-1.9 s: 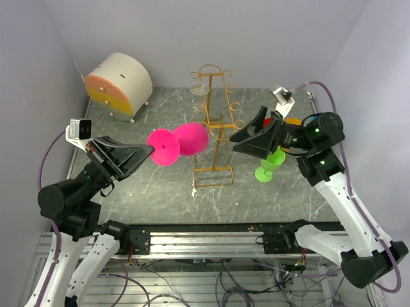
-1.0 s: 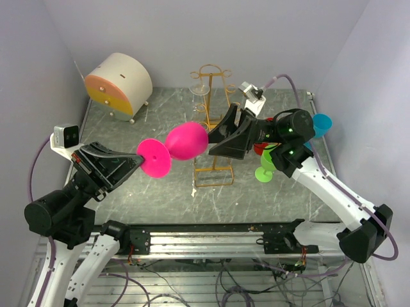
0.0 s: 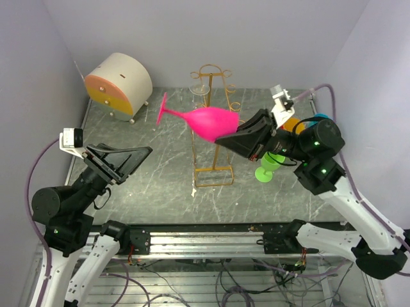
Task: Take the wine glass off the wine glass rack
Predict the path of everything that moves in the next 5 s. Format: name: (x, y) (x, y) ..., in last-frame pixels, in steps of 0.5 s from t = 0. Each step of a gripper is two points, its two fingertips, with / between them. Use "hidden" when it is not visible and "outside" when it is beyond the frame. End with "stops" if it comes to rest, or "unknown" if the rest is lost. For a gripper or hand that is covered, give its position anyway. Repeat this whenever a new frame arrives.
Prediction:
pink plastic wine glass: (204, 122) (271, 110) (316, 125) (320, 148) (309, 158) (301, 161) (299, 162) (297, 164) stops
robot's left gripper: (149, 146)/(147, 147) (143, 139)/(147, 137) (145, 136)/(151, 134) (147, 139)/(154, 138) (146, 146)/(153, 145) (148, 153)/(154, 153) (148, 154)/(155, 153) (147, 157)/(154, 156) (147, 157)/(154, 157) (146, 157)/(153, 155) (156, 105)/(163, 101)
robot's right gripper: (216, 138)/(216, 137) (284, 103)/(285, 104) (322, 136)/(323, 136) (307, 151)/(308, 152) (298, 158)/(300, 159) (290, 159)/(292, 159) (289, 161)/(290, 162) (289, 163)/(291, 164) (288, 154)/(295, 157) (284, 133)/(291, 135) (278, 143)/(285, 144)

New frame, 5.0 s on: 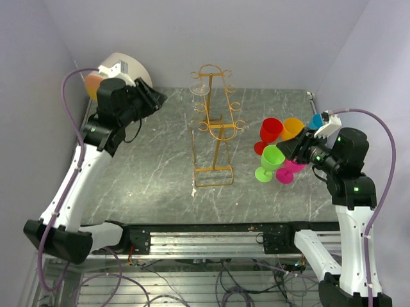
clear wine glass: (197, 106) (197, 106) (197, 106) (197, 106) (197, 106) (197, 106) (197, 105) (196, 103) (195, 102) (187, 98) (181, 98)
robot's left gripper: (158, 100)/(166, 96) (184, 89)/(189, 84) (190, 85)/(194, 80) (183, 87)/(187, 82) (184, 89)/(187, 84) (190, 90)/(192, 85) (193, 88)/(194, 86) (193, 86)/(193, 86) (188, 86)/(188, 86) (179, 80)/(179, 80) (172, 83)/(172, 83)

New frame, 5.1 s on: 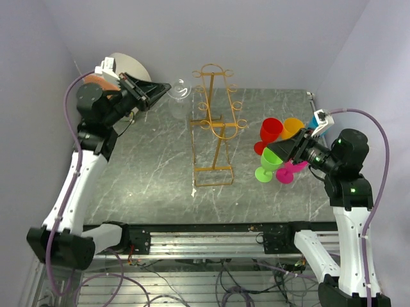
clear wine glass: (180, 99) (169, 111) (165, 131) (156, 147) (158, 148) (160, 149) (169, 150) (188, 141) (232, 106) (299, 101) (319, 109)
robot's left gripper: (169, 86)/(169, 86) (151, 106)/(151, 106) (140, 127)/(140, 127) (126, 150)/(126, 150) (128, 148)/(128, 148) (129, 150)/(129, 150) (123, 148)/(123, 148) (139, 140)/(136, 140) (145, 133)/(147, 130) (140, 133)/(145, 131) (143, 138)/(149, 136)
robot's right gripper: (268, 144)/(273, 143) (259, 141)/(259, 135) (220, 151)/(213, 141) (209, 146)/(199, 135) (199, 150)/(186, 140) (190, 150)/(183, 145) (198, 153)/(197, 151) (216, 147)/(215, 145) (245, 114)/(246, 113) (303, 106)/(305, 106) (309, 117)/(311, 117)

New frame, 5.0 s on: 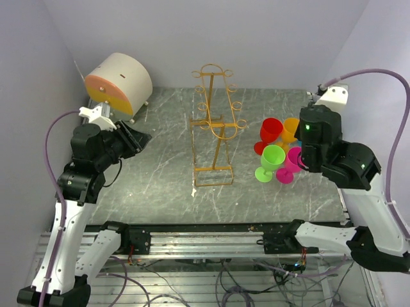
clear wine glass: (319, 109) hidden (342, 107) (331, 144) (323, 154) (320, 156) (317, 155) stops
robot's left gripper: (143, 138)/(149, 135) (142, 145)/(148, 143) (141, 155)/(146, 153) (141, 157)/(146, 156) (140, 157)/(146, 156) (141, 157)/(147, 156) (141, 157)/(147, 156) (141, 157)/(147, 156) (141, 157)/(147, 156) (135, 157)/(146, 154) (131, 159)/(145, 155)
robot's right gripper: (309, 117)/(311, 117) (308, 94)/(310, 95) (337, 105)/(339, 106) (336, 132)/(337, 133) (321, 146)/(322, 148) (322, 151)/(323, 152) (320, 150)/(321, 152) (316, 145)/(324, 153) (316, 124)/(326, 132) (275, 123)/(290, 125) (274, 127)/(290, 128)

